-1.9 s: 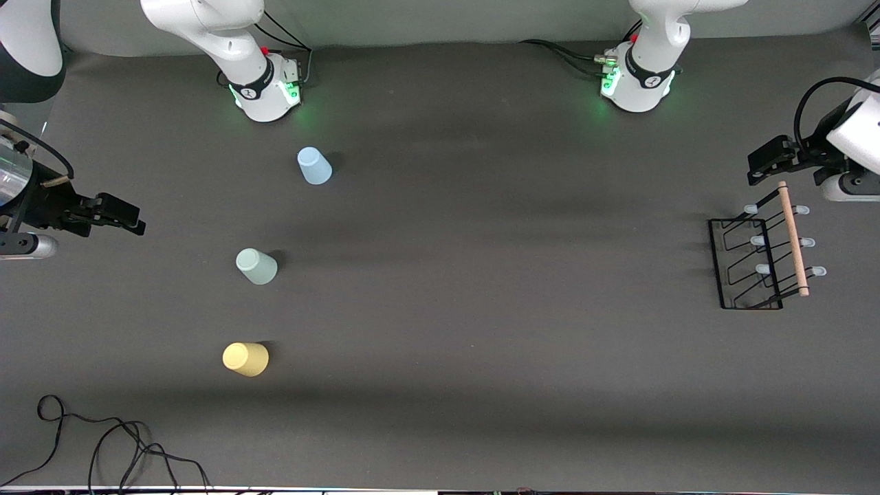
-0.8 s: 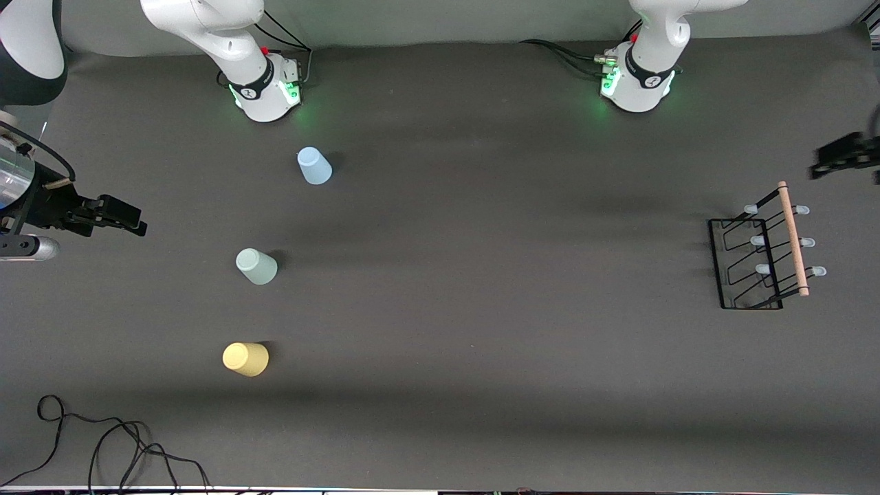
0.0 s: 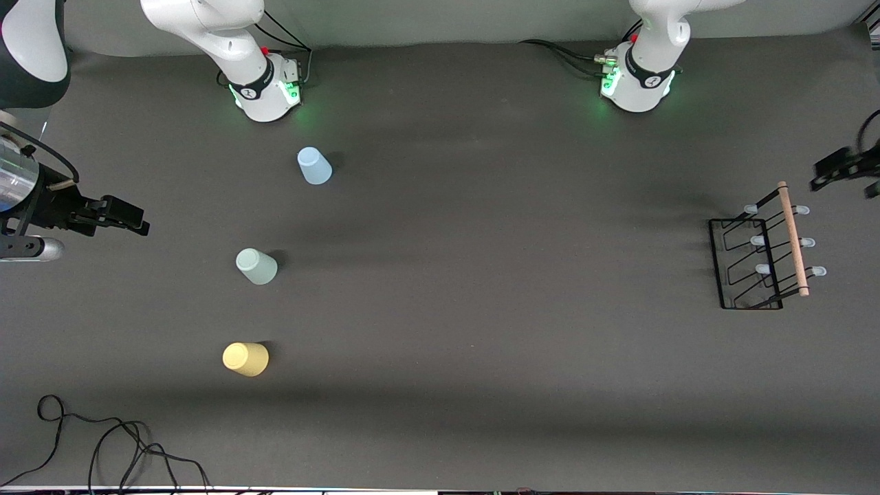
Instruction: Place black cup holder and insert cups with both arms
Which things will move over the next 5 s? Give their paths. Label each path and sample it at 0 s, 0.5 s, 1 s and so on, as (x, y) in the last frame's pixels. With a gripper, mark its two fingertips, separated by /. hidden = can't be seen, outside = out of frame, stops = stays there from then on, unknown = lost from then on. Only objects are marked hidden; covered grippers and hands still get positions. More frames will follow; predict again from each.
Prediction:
black wire cup holder with wooden handle: (765, 254) (765, 254) (765, 254) (762, 253) (792, 249) (720, 257) (554, 255) (442, 246) (430, 247) (421, 247) (421, 247)
pale green cup: (256, 265) (256, 265) (256, 265) (256, 265) (256, 265) (256, 265) (256, 265) (255, 265) (243, 260) (250, 251) (318, 223)
robot's left gripper: (816, 187)/(868, 193) (766, 220)/(811, 227) (764, 225)/(802, 231) (782, 231)/(790, 232) (826, 220)/(836, 221) (734, 233)/(743, 233) (554, 236)/(563, 235) (429, 210)/(437, 209) (407, 220)/(414, 219) (399, 228)/(424, 226) (452, 227)/(499, 229)
robot's right gripper: (96, 231)/(146, 231) (97, 231)/(146, 231) (98, 231)/(148, 231) (103, 239)/(152, 238) (152, 274)/(194, 270) (219, 273)/(256, 267) (219, 269)/(255, 265) (232, 269)/(266, 265) (229, 266)/(254, 263) (220, 253)/(246, 249) (305, 221)/(333, 220)

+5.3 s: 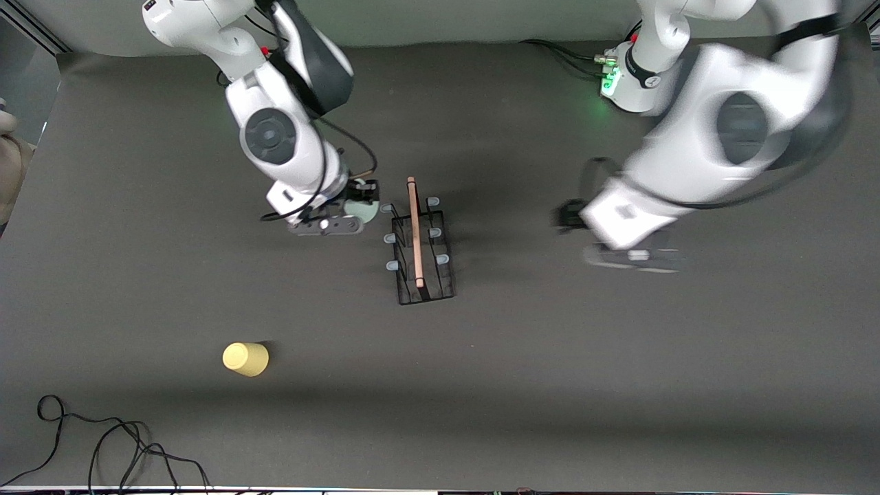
pale green cup: (360, 203) (390, 212) stops
yellow cup: (245, 359) (245, 359) (245, 359) (245, 359) (245, 359) (245, 359) (245, 359) (276, 341) (317, 319) (357, 296) (388, 270)
robot's left gripper: (558, 230)/(607, 235) (705, 215)/(756, 222) (747, 184)/(806, 188) (756, 176)/(817, 180) stops
robot's right gripper: (340, 202)/(368, 201) (371, 204)/(398, 205) (362, 210)/(400, 213) (291, 251)/(331, 250) (203, 302)/(244, 302) (201, 329)/(240, 331) (214, 350)/(251, 353) (225, 360)/(250, 362) (266, 342)/(292, 342) (337, 295)/(364, 301) (369, 265)/(396, 272)

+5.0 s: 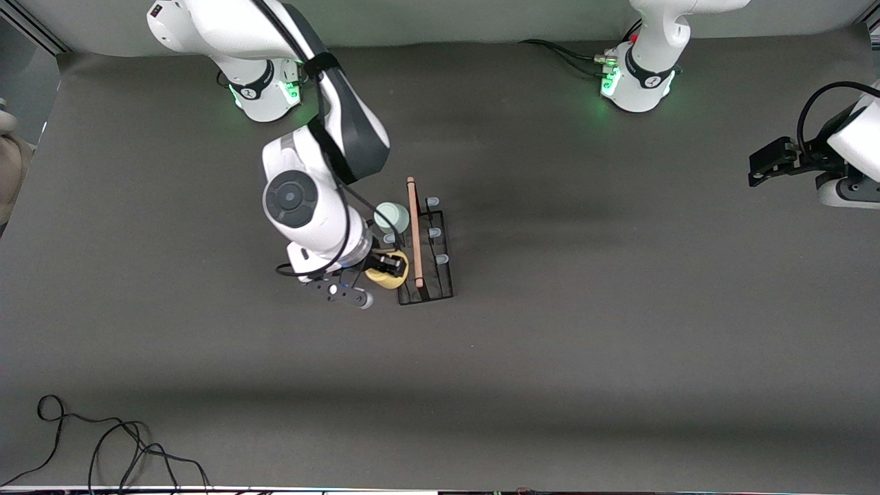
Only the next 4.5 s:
robot's right gripper: (368, 265)/(396, 272) (368, 266)/(395, 274) (361, 266)/(397, 278) (284, 267)/(327, 276) (213, 259)/(257, 262) (152, 259)/(195, 260) (127, 260)/(169, 263) (112, 246)/(156, 247) (121, 234)/(167, 234) (104, 221)/(155, 222)

